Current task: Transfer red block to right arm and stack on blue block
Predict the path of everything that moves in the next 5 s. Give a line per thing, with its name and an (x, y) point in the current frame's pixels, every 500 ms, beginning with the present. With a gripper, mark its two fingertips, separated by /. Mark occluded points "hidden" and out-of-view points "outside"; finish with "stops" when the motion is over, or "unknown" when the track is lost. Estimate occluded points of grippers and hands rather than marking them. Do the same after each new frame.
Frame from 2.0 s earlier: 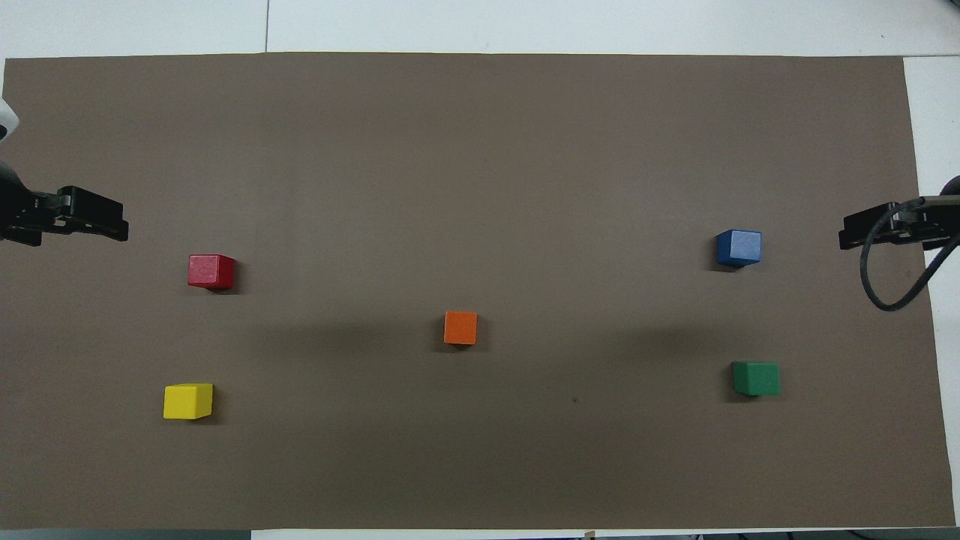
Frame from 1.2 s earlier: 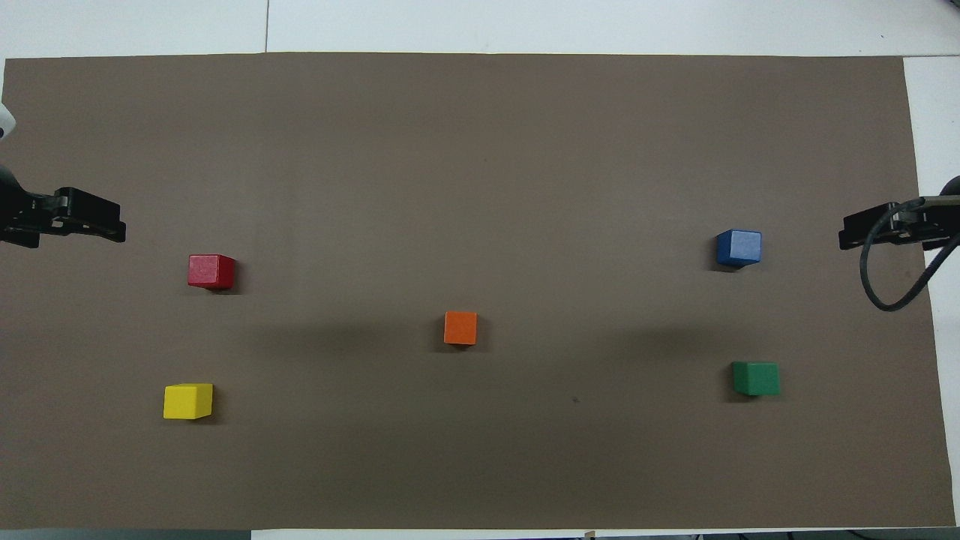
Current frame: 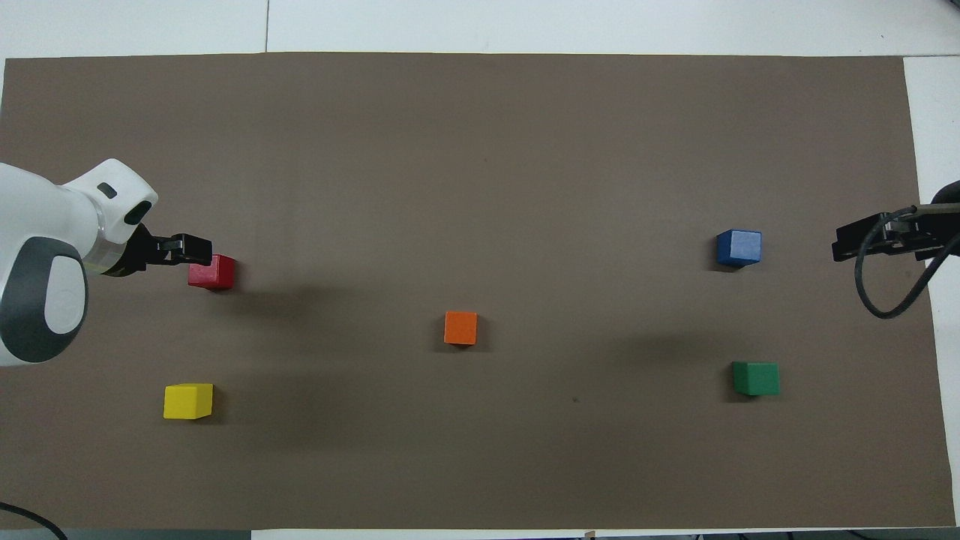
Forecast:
red block: (211, 272) (211, 272) (211, 272) (214, 272) (214, 262) (259, 248) (346, 259) (446, 255) (527, 289) (548, 306) (525, 291)
robot's left gripper: (205, 256)/(145, 261) (226, 264)/(169, 269) (235, 266)/(181, 270) (241, 268)/(198, 270) (235, 254)/(206, 262) (282, 224)/(263, 260) (363, 236)/(356, 283) (452, 229)/(460, 275) (535, 267)/(547, 313) (556, 282)/(569, 328) (532, 267)/(544, 312)
robot's right gripper: (917, 252)/(840, 252) (824, 236)/(785, 225) (734, 251)/(742, 227) (679, 256)/(725, 226) (628, 262)/(687, 246) (576, 260)/(637, 248) (560, 271)/(620, 257) (532, 279)/(588, 263) (515, 278)/(569, 262) (503, 277)/(553, 263) (502, 273)/(553, 259)

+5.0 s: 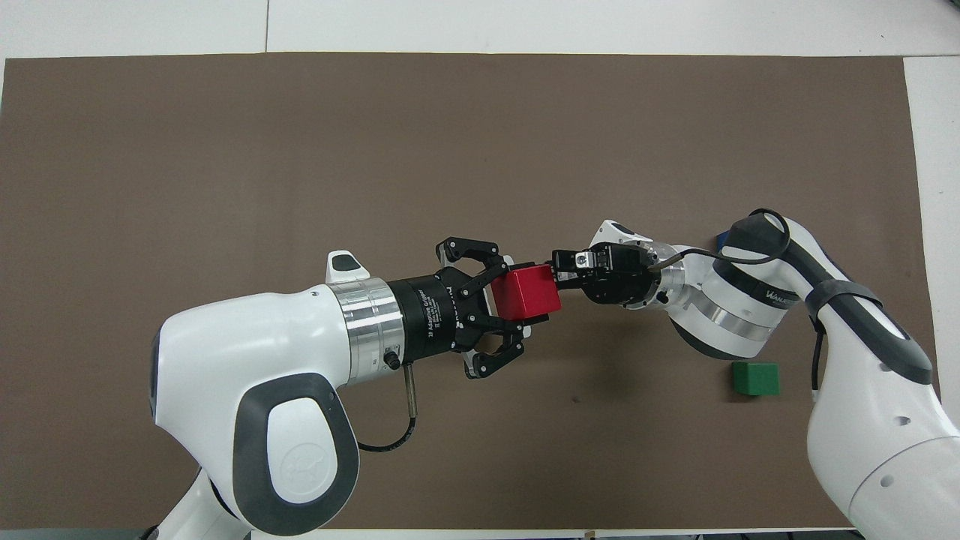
red block: (525, 291) (521, 280) (523, 273) (523, 271) (533, 262) (550, 250) (640, 244) (811, 258) (910, 269) (880, 247) (824, 221)
robot's left gripper: (533, 267)/(545, 312) (525, 255)/(537, 299) (530, 246)/(541, 291) (530, 244)/(542, 289) (524, 233)/(540, 296) (478, 219)/(490, 298) (363, 217)/(366, 293) (301, 255)/(277, 319) (233, 285)/(178, 308) (172, 280)/(101, 277) (149, 260)/(73, 255)
robot's right gripper: (502, 273)/(553, 259) (502, 271)/(551, 258) (506, 261)/(535, 254) (506, 259)/(535, 252) (504, 247)/(529, 241) (524, 235)/(541, 227) (616, 230)/(618, 224) (830, 242)/(804, 241) outside/(923, 266) (909, 236)/(861, 236) (842, 201)/(801, 202)

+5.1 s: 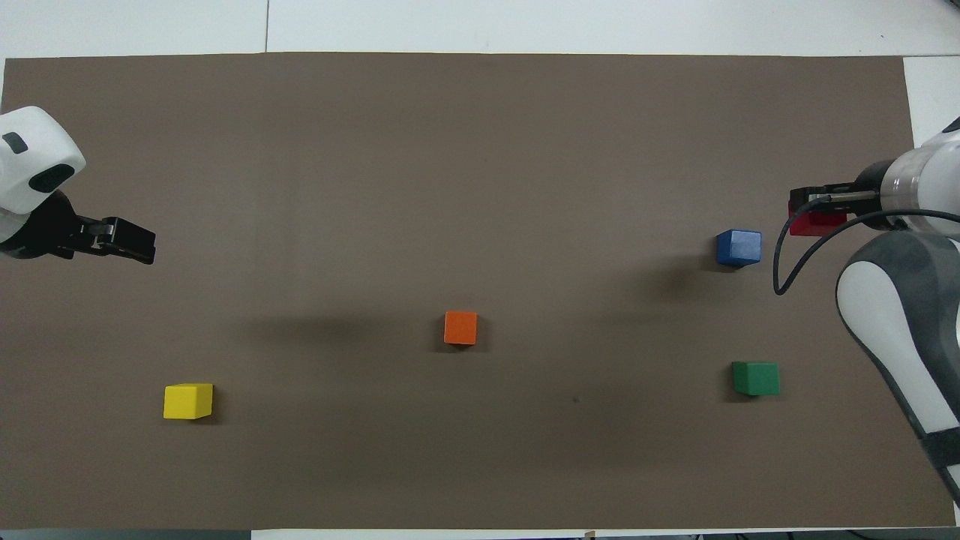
red block: (818, 218) (784, 234) (770, 236) (762, 236) (755, 239) stops
robot's left gripper: (148, 254)/(72, 250) (150, 250)/(72, 244) (140, 248)/(62, 244) (139, 248)/(61, 244) (132, 246)/(52, 243) (135, 223)/(55, 221) (142, 222)/(63, 219) (145, 226)/(65, 221) (143, 227)/(62, 222) (131, 228)/(50, 225) (130, 228)/(49, 225)
robot's right gripper: (837, 200)/(797, 201) (803, 223)/(767, 222) (789, 223)/(754, 219) (781, 225)/(747, 220) (771, 227)/(738, 222) (767, 230)/(734, 226) (769, 232)/(736, 227) (769, 232)/(737, 227) (784, 232)/(730, 226) (788, 236)/(732, 230) (846, 238)/(778, 232)

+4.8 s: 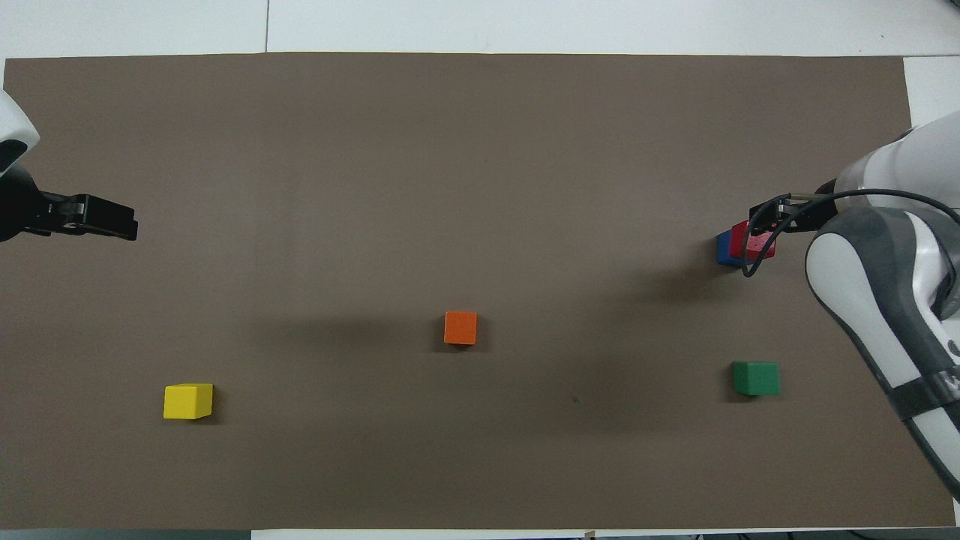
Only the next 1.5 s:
robot's right gripper: (818, 235)/(756, 228) (892, 257)/(815, 251) (924, 253)/(842, 249) (927, 243)/(845, 238)

